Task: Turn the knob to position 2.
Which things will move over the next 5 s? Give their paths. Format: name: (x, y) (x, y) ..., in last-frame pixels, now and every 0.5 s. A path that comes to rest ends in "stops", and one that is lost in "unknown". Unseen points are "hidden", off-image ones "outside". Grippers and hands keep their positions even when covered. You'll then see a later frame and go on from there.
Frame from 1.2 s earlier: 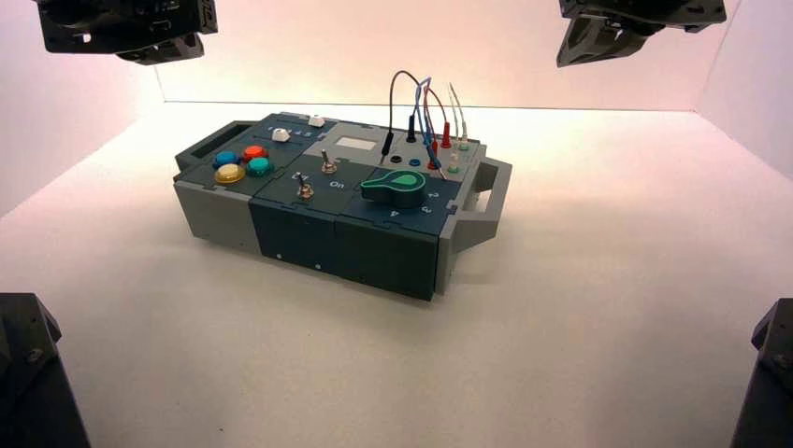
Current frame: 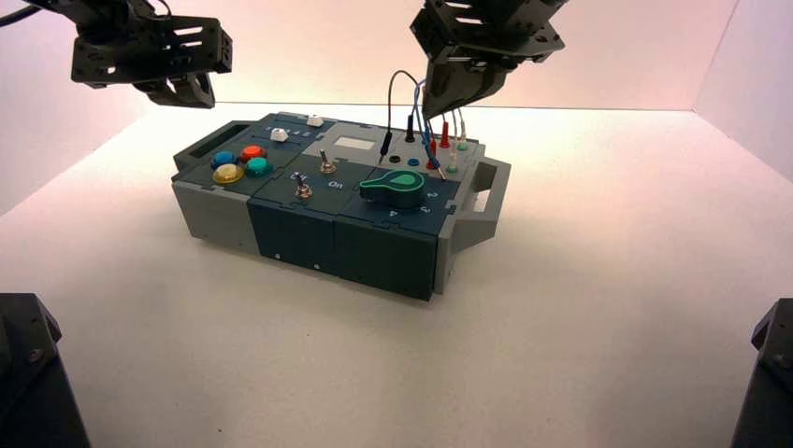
robot's left gripper: (197, 92) (195, 111) (194, 118) stops
robot's right gripper: (442, 94) (397, 102) (379, 143) (353, 150) (364, 155) (369, 172) (348, 182) (330, 178) (353, 183) (378, 160) (384, 157)

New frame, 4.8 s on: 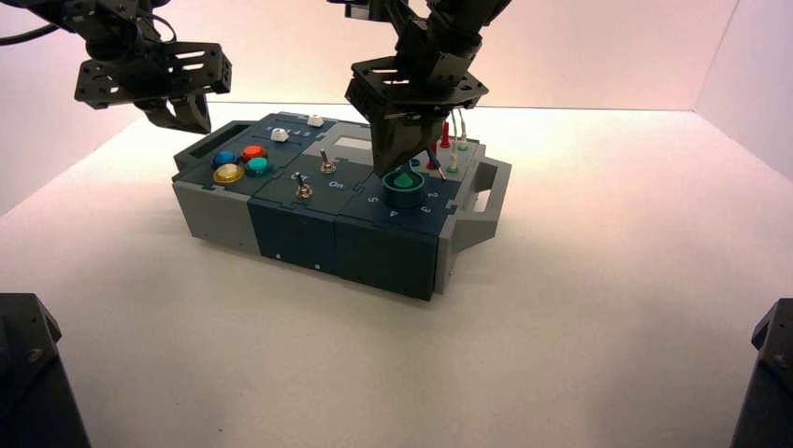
robot's left gripper: (194, 120) (195, 120) (195, 119) (196, 119) (196, 118) (196, 119) (196, 119) (197, 118) (197, 111) (204, 64) (190, 50)
robot's right gripper: (385, 156) (401, 150) (411, 151) (415, 156) (422, 161) (424, 161) (414, 123) (473, 56) (572, 34) (593, 38) (615, 48)

